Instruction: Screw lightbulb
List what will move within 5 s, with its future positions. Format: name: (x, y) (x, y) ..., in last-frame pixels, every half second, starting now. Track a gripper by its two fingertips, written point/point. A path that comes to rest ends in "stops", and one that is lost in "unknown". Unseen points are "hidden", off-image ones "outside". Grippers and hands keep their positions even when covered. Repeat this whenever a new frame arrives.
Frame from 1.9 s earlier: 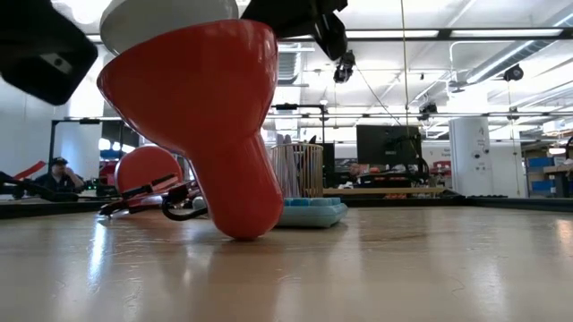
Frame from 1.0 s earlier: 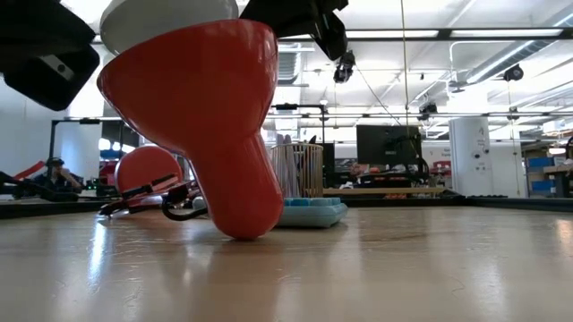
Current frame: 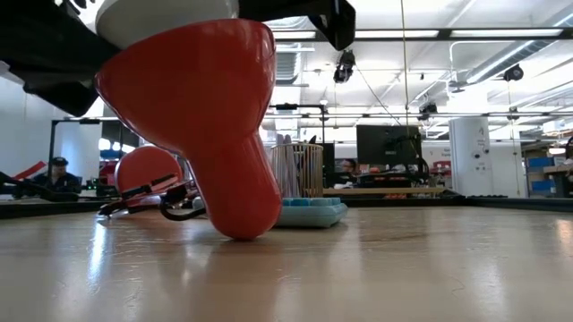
red desk lamp: (195, 123) (193, 123) (181, 120) (175, 122) (175, 123) (175, 123) (175, 123) (190, 125) (212, 131) (220, 133) (221, 133)
white light bulb: (175, 42) (172, 41) (157, 36) (152, 40) (151, 41) (151, 41) (151, 41) (172, 44) (202, 51) (214, 54) (215, 54)
left gripper: (121, 51)/(116, 63) (113, 56)/(120, 70) (93, 52)/(104, 58) (89, 57)/(99, 63) (21, 58)/(56, 75) (1, 115)/(47, 110) (61, 164)/(70, 114) (122, 146)/(120, 97) (122, 150)/(130, 97) (96, 93)/(116, 71) (98, 53)/(114, 55)
right gripper: (232, 6)/(308, 14) (235, 5)/(309, 11) (241, 1)/(310, 2) (243, 0)/(311, 0) (241, 0)/(309, 5) (288, 0)/(345, 1) (304, 0)/(357, 0) (309, 0)/(364, 0) (322, 0)/(379, 0) (319, 0)/(377, 0) (302, 2)/(364, 2)

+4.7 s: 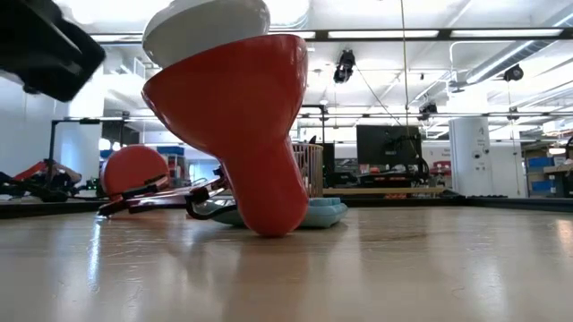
left gripper: (79, 54)/(104, 54) (110, 53)/(120, 56) (142, 52)/(136, 59) (166, 54)/(149, 63) (159, 61)/(142, 65) (128, 54)/(124, 65) (115, 51)/(117, 66) (121, 54)/(119, 69) (132, 59)/(124, 72) (152, 69)/(135, 76) (135, 75)/(120, 81)
right gripper: (313, 0)/(372, 0) (294, 4)/(358, 3) (275, 8)/(345, 5) (269, 5)/(340, 4) (279, 0)/(348, 0) (269, 10)/(341, 6) (261, 17)/(336, 10) (262, 16)/(338, 10) (267, 13)/(342, 7) (284, 0)/(351, 0) (287, 4)/(356, 3)

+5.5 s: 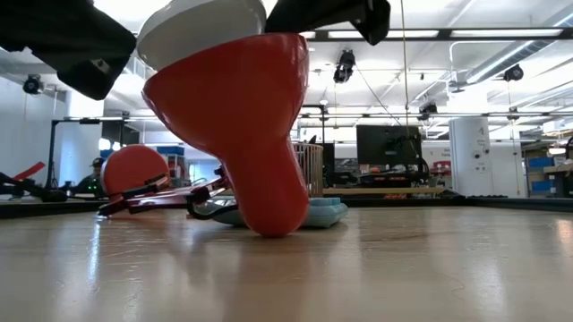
red desk lamp: (221, 132) (235, 136) stops
white light bulb: (210, 54) (230, 59) (230, 59) (232, 58) (236, 56) (234, 57) (236, 59) stops
left gripper: (136, 42)/(128, 56) (167, 55)/(141, 61) (133, 41)/(122, 55) (153, 40)/(135, 55) (179, 59)/(146, 65) (162, 61)/(133, 68) (162, 60)/(135, 65) (175, 64)/(141, 66) (169, 34)/(139, 45) (180, 15)/(150, 34) (200, 15)/(167, 38)
right gripper: (266, 24)/(348, 15) (291, 0)/(361, 0) (293, 0)/(360, 0) (269, 0)/(328, 0) (277, 0)/(337, 0) (277, 0)/(340, 0) (271, 0)/(331, 0) (276, 0)/(333, 0) stops

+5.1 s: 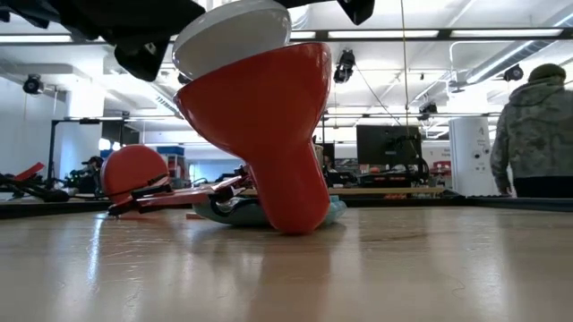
white light bulb: (239, 60) (246, 62) (248, 63) (238, 60) (240, 59) (244, 58) (256, 61) (248, 60) (242, 58) (235, 55) (228, 54)
left gripper: (204, 15)/(170, 38) (212, 19)/(177, 41) (211, 18)/(179, 36) (165, 0)/(157, 11) (164, 32)/(146, 43) (183, 55)/(153, 62) (201, 73)/(165, 69) (179, 63)/(153, 65) (185, 71)/(165, 65) (162, 48)/(153, 46) (98, 0)/(109, 14)
right gripper: (273, 0)/(338, 0) (268, 0)/(338, 0) (266, 0)/(338, 0) (277, 1)/(338, 1) (279, 12)/(338, 8) (287, 7)/(343, 6) (269, 0)/(343, 0) (287, 15)/(358, 6) (286, 13)/(355, 6) (289, 7)/(356, 3) (304, 0)/(368, 0)

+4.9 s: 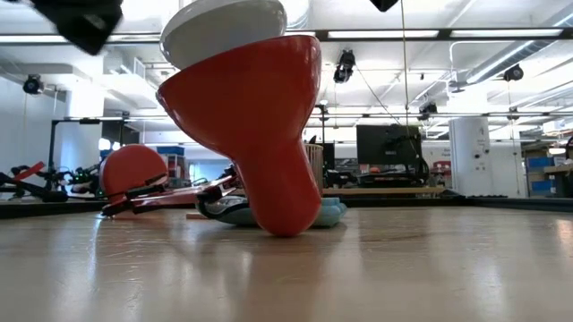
left gripper: (116, 0)/(122, 13) (111, 37)/(93, 43) (151, 57)/(138, 42) (172, 66)/(168, 40) (173, 66)/(170, 41) (178, 73)/(170, 50) (180, 76)/(169, 56) (179, 77)/(173, 59) (173, 74)/(172, 59) (165, 69)/(169, 58) (161, 72)/(167, 64)
right gripper: (295, 0)/(360, 0) (327, 0)/(389, 0) (321, 0)/(392, 0) (291, 4)/(371, 4) (265, 6)/(347, 6) (273, 2)/(345, 2) (278, 0)/(345, 0) (265, 0)/(313, 5) (268, 2)/(326, 4) (277, 6)/(351, 1) (283, 7)/(352, 4)

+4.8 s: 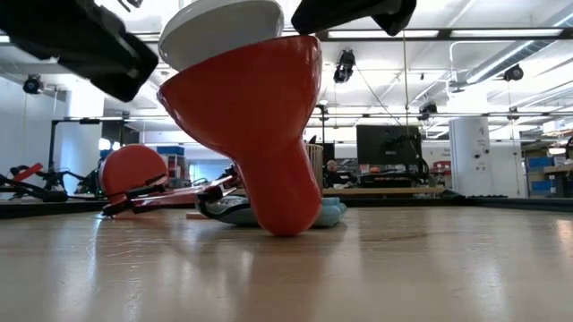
red desk lamp: (231, 134) (230, 134) (229, 134) (228, 133) (230, 134) (234, 135) (230, 134) (223, 132) (215, 129) (226, 130) (230, 135)
white light bulb: (227, 55) (227, 54) (226, 54) (223, 54) (225, 54) (230, 55) (223, 54) (218, 50) (202, 46) (214, 49) (223, 59)
left gripper: (137, 58)/(158, 60) (175, 77)/(174, 65) (176, 74)/(174, 62) (171, 75)/(165, 56) (161, 69)/(162, 55) (156, 63)/(163, 57) (170, 75)/(165, 59) (165, 72)/(166, 62) (140, 84)/(151, 68) (140, 85)/(158, 71) (117, 63)/(155, 69)
right gripper: (293, 22)/(372, 13) (267, 2)/(340, 3) (257, 5)/(338, 6) (272, 1)/(343, 2) (276, 10)/(349, 7) (275, 19)/(352, 12) (274, 0)/(343, 0) (263, 0)/(341, 0) (286, 0)/(355, 0) (266, 3)/(344, 4) (284, 6)/(357, 0)

